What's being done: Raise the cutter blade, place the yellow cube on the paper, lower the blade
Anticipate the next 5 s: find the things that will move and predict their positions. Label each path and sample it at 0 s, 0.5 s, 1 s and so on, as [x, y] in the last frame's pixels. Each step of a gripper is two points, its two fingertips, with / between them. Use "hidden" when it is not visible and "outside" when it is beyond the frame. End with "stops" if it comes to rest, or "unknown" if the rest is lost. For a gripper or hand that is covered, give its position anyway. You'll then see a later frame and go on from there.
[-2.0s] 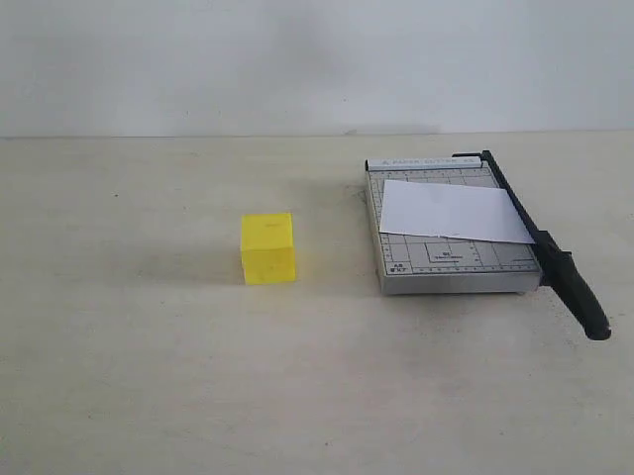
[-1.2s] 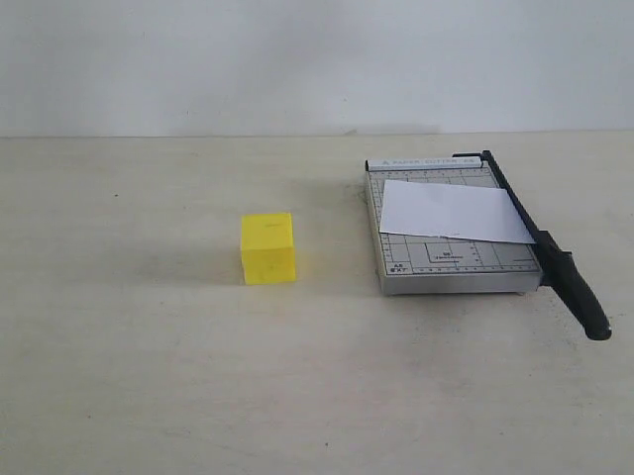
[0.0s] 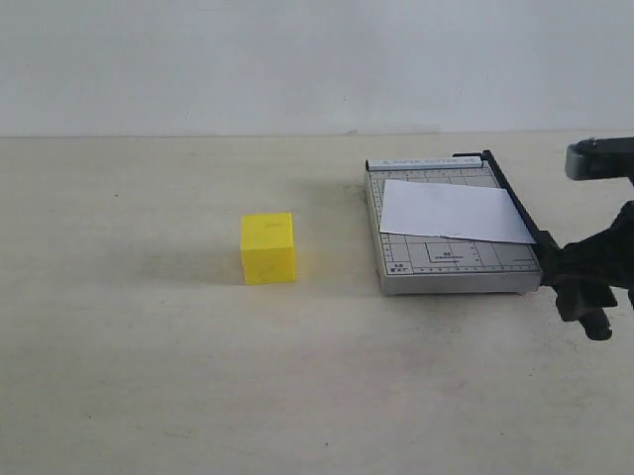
black cutter blade arm: [551, 253] [553, 242] [555, 230] [557, 217] [560, 202] [564, 187] stops
robot's right gripper: [481, 243]/[539, 232] [463, 260]/[516, 250] [479, 251]/[497, 247] [488, 145]/[508, 142] [504, 21]/[558, 13] outside outside outside outside stops

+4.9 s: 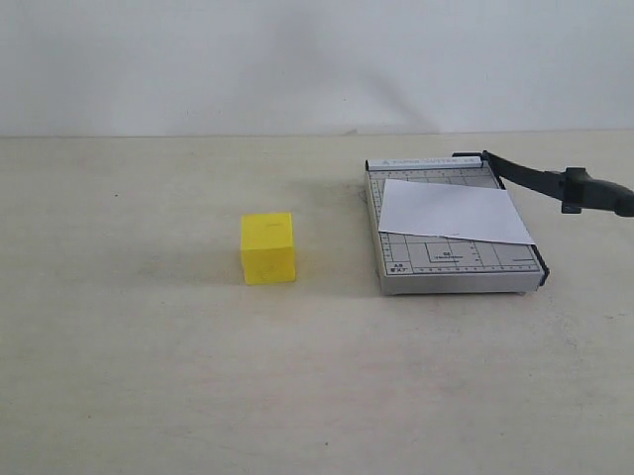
robot's left gripper: outside outside outside outside outside/[24, 83] [323, 158]/[326, 159] [380, 157]/[383, 159] [384, 162]/[387, 164] [386, 179]/[389, 181] [405, 189]/[407, 191] [410, 207]/[412, 209]

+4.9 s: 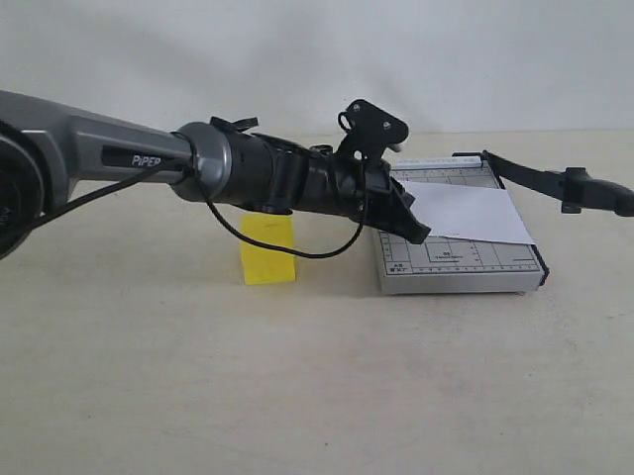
white paper sheet: [452, 211] [465, 213] [477, 215] stops
robot's left gripper: [410, 202]/[412, 204] [421, 220]/[424, 222] [431, 214]/[433, 216] [433, 201]/[436, 203] [338, 90]/[342, 91] [213, 146]/[217, 147] [189, 211]/[271, 209] [189, 187]/[280, 177] [221, 207]/[306, 208] [234, 207]/[315, 208] [230, 208]/[310, 204]

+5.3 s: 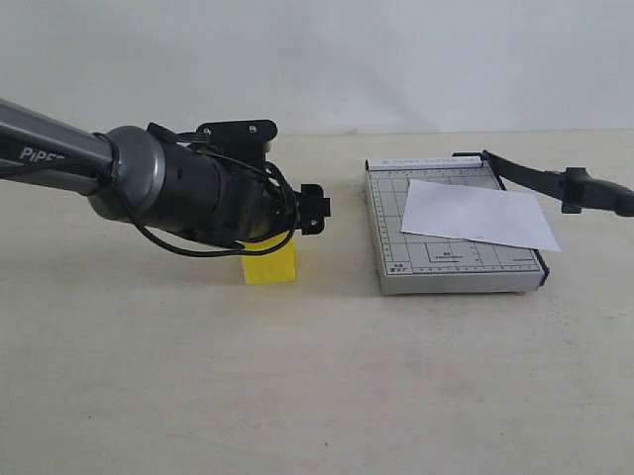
yellow cube: [267, 247] [265, 247] [336, 180] [405, 133] [450, 161] [452, 176] [451, 175] [449, 181] [447, 192] stops
robot's left gripper: [230, 220]/[309, 215] [244, 223]/[295, 219] [327, 144]/[379, 148] [407, 85]/[457, 104] [454, 118]/[503, 140] [456, 130]/[503, 153] [457, 128]/[502, 155] [455, 135]/[500, 162] [453, 151]/[496, 178] stops

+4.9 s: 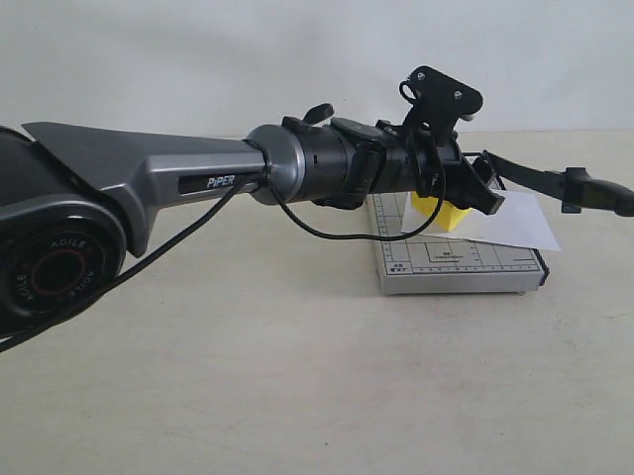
robot's left gripper: [452, 151]/[495, 178] [452, 151]/[495, 178] [451, 150]/[496, 178] [459, 54]/[511, 86] [348, 88]/[353, 90] [317, 191]/[321, 193] [288, 263]/[291, 268] [224, 351]/[226, 358] [84, 369]/[86, 377] outside outside

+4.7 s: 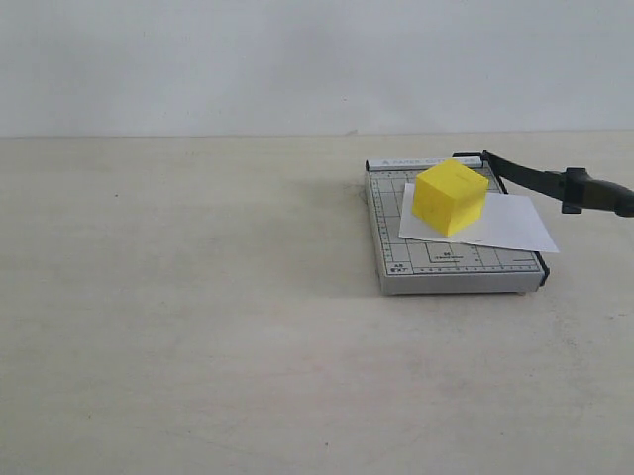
robot's right gripper: outside outside outside outside outside outside outside outside outside [620, 75]/outside [500, 118]/[553, 109]

